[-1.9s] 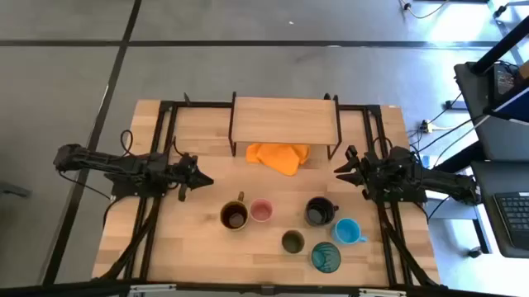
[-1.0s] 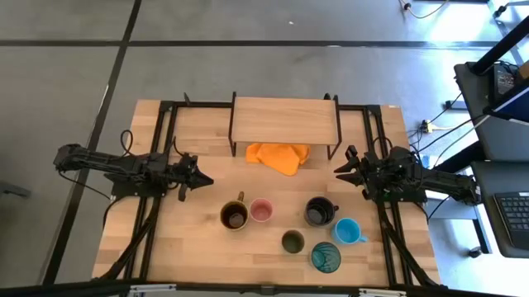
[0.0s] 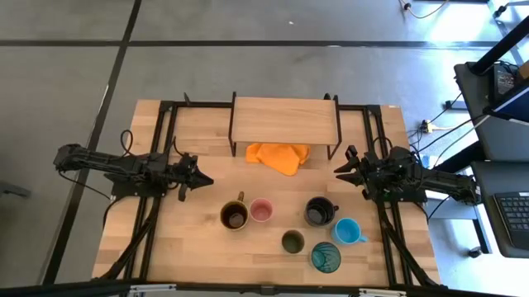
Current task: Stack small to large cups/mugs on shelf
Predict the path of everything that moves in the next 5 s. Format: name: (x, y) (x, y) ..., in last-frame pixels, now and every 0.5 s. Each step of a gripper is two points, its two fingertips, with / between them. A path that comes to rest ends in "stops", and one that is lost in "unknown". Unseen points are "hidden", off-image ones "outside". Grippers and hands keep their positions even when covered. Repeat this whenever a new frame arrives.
robot's right gripper: (336, 176)/(334, 171) (351, 161)/(349, 156) (346, 164)/(343, 157) (347, 184)/(342, 179) (354, 219)/(348, 213) (355, 216)/(349, 211) (398, 197)/(391, 191) (366, 224)/(360, 221) (337, 224)/(330, 221) (328, 210)/(326, 205) (341, 230)/(342, 224)

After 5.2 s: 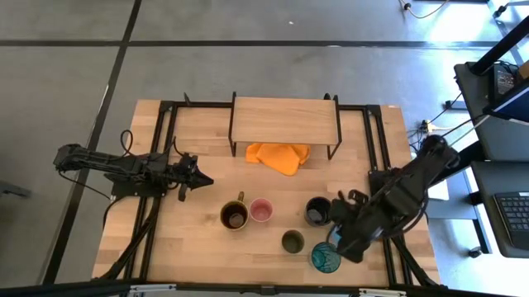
teal patterned tumbler: (325, 257) (325, 257) (325, 257) (325, 257) (325, 257) (326, 255) (328, 249) (316, 232) (297, 186) (304, 143) (320, 103)
olive grey cup: (293, 242) (293, 242) (293, 242) (293, 242) (293, 242) (293, 242) (293, 242) (284, 244) (276, 245) stops
robot's right gripper: (338, 235)/(339, 229) (328, 244)/(330, 239) (331, 250)/(337, 240) (329, 246)/(335, 235) (330, 248)/(336, 238) (333, 245)/(338, 237) (337, 239)/(337, 238) (333, 225)/(333, 224) (313, 179)/(313, 178) (313, 127)/(313, 126) (332, 93)/(332, 93)

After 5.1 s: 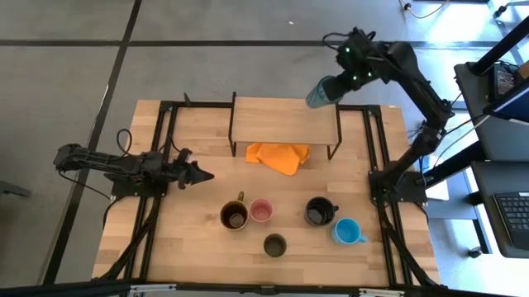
teal patterned tumbler: (324, 92) (326, 93) (326, 95) (326, 102) (330, 104) (333, 102) (334, 101) (331, 104) stops
robot's left gripper: (215, 177)/(215, 177) (215, 174)/(216, 174) (216, 171)/(216, 171) (216, 168)/(216, 168) (216, 165)/(216, 165) (209, 138)/(209, 138) (209, 127)/(209, 127) (251, 112)/(251, 112) (292, 113)/(292, 114) (305, 116)/(306, 116) (312, 115)/(312, 116)
robot's right gripper: (337, 86)/(338, 86) (337, 86)/(338, 86) (337, 89)/(337, 89) (337, 91)/(338, 91) (340, 100)/(340, 100) (346, 95)/(347, 95) (346, 95)/(347, 95) (343, 98)/(344, 98) stops

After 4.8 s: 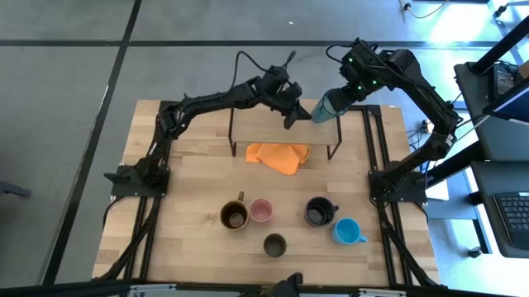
robot's left gripper: (311, 117)/(311, 118) (313, 115)/(313, 116) (315, 120)/(315, 121) (315, 120)/(315, 121) (314, 120)/(315, 120) (314, 120)/(314, 121) (309, 124)/(309, 125) (305, 141)/(305, 142) (272, 168)/(272, 169) (243, 188)/(243, 189) (218, 227)/(217, 228)
robot's right gripper: (341, 100)/(342, 99) (339, 103)/(340, 102) (338, 103)/(340, 101) (339, 103)/(341, 102) (343, 101)/(345, 100) (343, 95)/(346, 94) (349, 80)/(352, 78) (353, 85)/(356, 83) (351, 108)/(353, 106) (315, 166)/(316, 164) (288, 219)/(289, 217)

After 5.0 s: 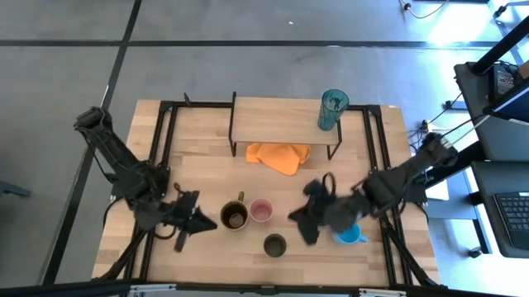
olive grey cup: (274, 245) (274, 245) (274, 245) hidden hidden hidden hidden hidden hidden (271, 200) (272, 177)
pink cup: (261, 210) (261, 210) (261, 210) (261, 210) (261, 210) (261, 210) (261, 210) (261, 210) (260, 206) (255, 195) (249, 187)
robot's left gripper: (218, 227)/(217, 228) (215, 238)/(215, 240) (222, 233)/(221, 235) (222, 233)/(222, 234) (222, 233)/(222, 234) (223, 232)/(223, 233) (222, 230)/(222, 232) (223, 230)/(222, 231) (223, 230)/(223, 231) (230, 222)/(230, 224) (233, 177)/(233, 179)
robot's right gripper: (288, 219)/(289, 217) (287, 246)/(288, 243) (280, 240)/(283, 236) (278, 239)/(282, 233) (280, 245)/(284, 239) (280, 244)/(284, 239) (281, 245)/(283, 242) (282, 243)/(282, 243) (289, 227)/(289, 227) (287, 179)/(287, 179) (290, 170)/(290, 170)

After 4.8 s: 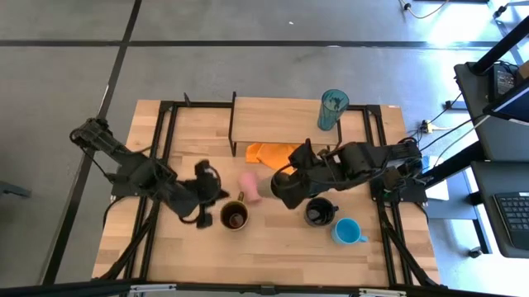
olive grey cup: (271, 187) (273, 161) (280, 147) (287, 135) (295, 124) (295, 123) (296, 123) (298, 123) (302, 123) (309, 123) (310, 123)
robot's left gripper: (230, 194)/(230, 195) (248, 157)/(248, 158) (264, 128)/(265, 129) (273, 114)/(273, 115) (275, 115)/(275, 116) (280, 124)/(280, 125) (284, 126)/(284, 127) (288, 131)/(288, 132) (288, 130)/(288, 131) (287, 130)/(287, 131) (279, 132)/(279, 133)
robot's right gripper: (291, 176)/(291, 176) (289, 155)/(289, 155) (302, 116)/(302, 116) (305, 119)/(305, 119) (308, 116)/(308, 116) (307, 115)/(307, 115) (306, 117)/(306, 117) (305, 116)/(306, 115) (305, 116)/(307, 114) (305, 115)/(308, 114) (296, 139)/(298, 137)

